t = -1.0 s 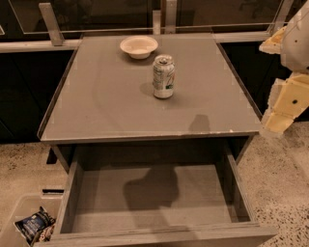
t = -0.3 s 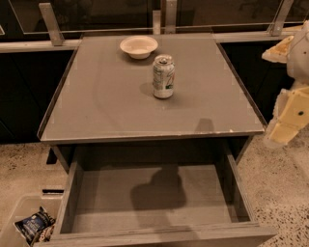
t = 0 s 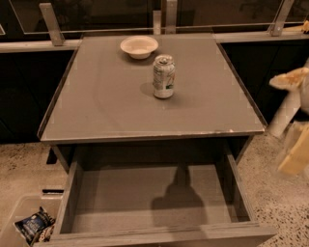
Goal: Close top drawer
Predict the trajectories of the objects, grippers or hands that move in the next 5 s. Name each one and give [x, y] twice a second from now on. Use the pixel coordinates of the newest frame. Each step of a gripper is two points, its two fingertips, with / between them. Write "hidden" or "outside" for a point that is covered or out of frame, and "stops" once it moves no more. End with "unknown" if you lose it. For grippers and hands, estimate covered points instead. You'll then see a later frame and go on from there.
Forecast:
gray wooden top drawer: [154, 195] [154, 195] [154, 195] [154, 195] [154, 195] [154, 195] [154, 195] [154, 187] [154, 175] [153, 161] [153, 155]
robot gripper with yellow fingers: [270, 82]/[281, 172] [268, 144]/[278, 229] [255, 199]/[265, 245] outside outside outside outside [232, 226]/[232, 245] [239, 209]/[236, 245] [239, 190]/[236, 241] [241, 180]/[236, 229]

